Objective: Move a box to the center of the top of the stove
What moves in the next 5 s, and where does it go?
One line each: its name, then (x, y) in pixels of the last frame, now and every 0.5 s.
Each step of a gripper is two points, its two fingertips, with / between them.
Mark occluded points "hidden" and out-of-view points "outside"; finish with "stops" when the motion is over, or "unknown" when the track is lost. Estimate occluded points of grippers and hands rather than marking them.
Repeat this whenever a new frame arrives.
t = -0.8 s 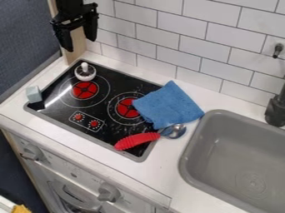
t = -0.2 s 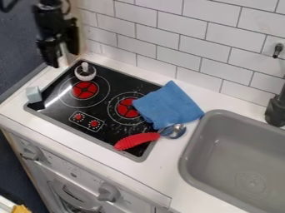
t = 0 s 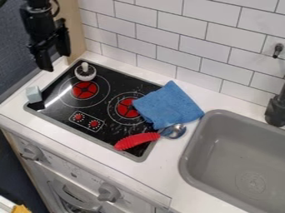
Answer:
light blue cube: (34, 94) (34, 94) (34, 94) (34, 94) (35, 88) (39, 72) (42, 56) (91, 50) (122, 64) (125, 78) (126, 81)
black robot gripper: (49, 71)/(67, 56) (26, 86)/(37, 69) (25, 98)/(33, 83) (26, 102)/(33, 88) (28, 99)/(34, 84) (31, 83)/(38, 67) (33, 67)/(41, 50) (83, 60)/(93, 46) (113, 72)/(124, 59) (116, 85)/(127, 72) (113, 89)/(128, 75)

